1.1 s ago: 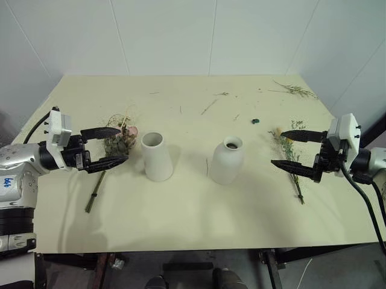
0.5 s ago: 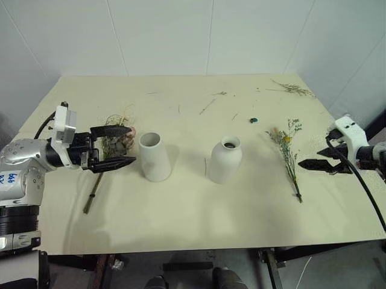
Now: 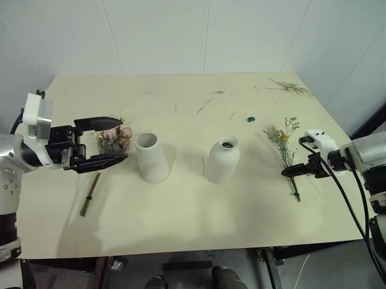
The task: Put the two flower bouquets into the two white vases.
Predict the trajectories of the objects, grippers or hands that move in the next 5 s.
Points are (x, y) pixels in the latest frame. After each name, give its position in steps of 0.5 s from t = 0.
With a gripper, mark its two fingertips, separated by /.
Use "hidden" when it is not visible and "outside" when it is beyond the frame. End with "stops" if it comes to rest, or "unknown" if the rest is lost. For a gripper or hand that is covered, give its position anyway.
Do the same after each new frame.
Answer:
yellow and green dried flower bouquet: (288, 155) (289, 120) (290, 76) (283, 43) (254, 54) (249, 71) (242, 114) stops
pink rose bouquet: (109, 155) (109, 155) (109, 155) (109, 155) (109, 155) (109, 155) (109, 155) (109, 155) (109, 155) (103, 115) (96, 74)
left gripper: (123, 122)/(128, 155) (122, 122)/(129, 153) (122, 121)/(131, 148) (123, 119)/(133, 144) (131, 118)/(140, 142) (132, 115)/(141, 142) (124, 111)/(135, 137) (91, 114)/(110, 134) (80, 148)/(100, 160) (89, 126)/(103, 135) (98, 104)/(106, 109)
right gripper: (286, 169)/(281, 173) (282, 143)/(279, 147) (280, 107)/(276, 111) (270, 81)/(266, 84) (236, 97)/(232, 100) (231, 112)/(226, 116) (241, 123)/(228, 134) (267, 125)/(254, 148) (254, 128)/(254, 160) (253, 129)/(252, 160) (252, 130)/(250, 160)

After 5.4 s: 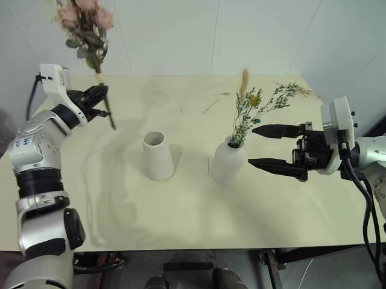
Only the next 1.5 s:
pink rose bouquet: (91, 42) (116, 35) (131, 53) (139, 71)
left gripper: (105, 86)/(109, 89) (133, 79)/(137, 82) (145, 95)/(149, 98) (151, 109)/(154, 112)
right gripper: (252, 131)/(248, 161) (250, 128)/(244, 157) (248, 125)/(241, 154) (249, 125)/(240, 153)

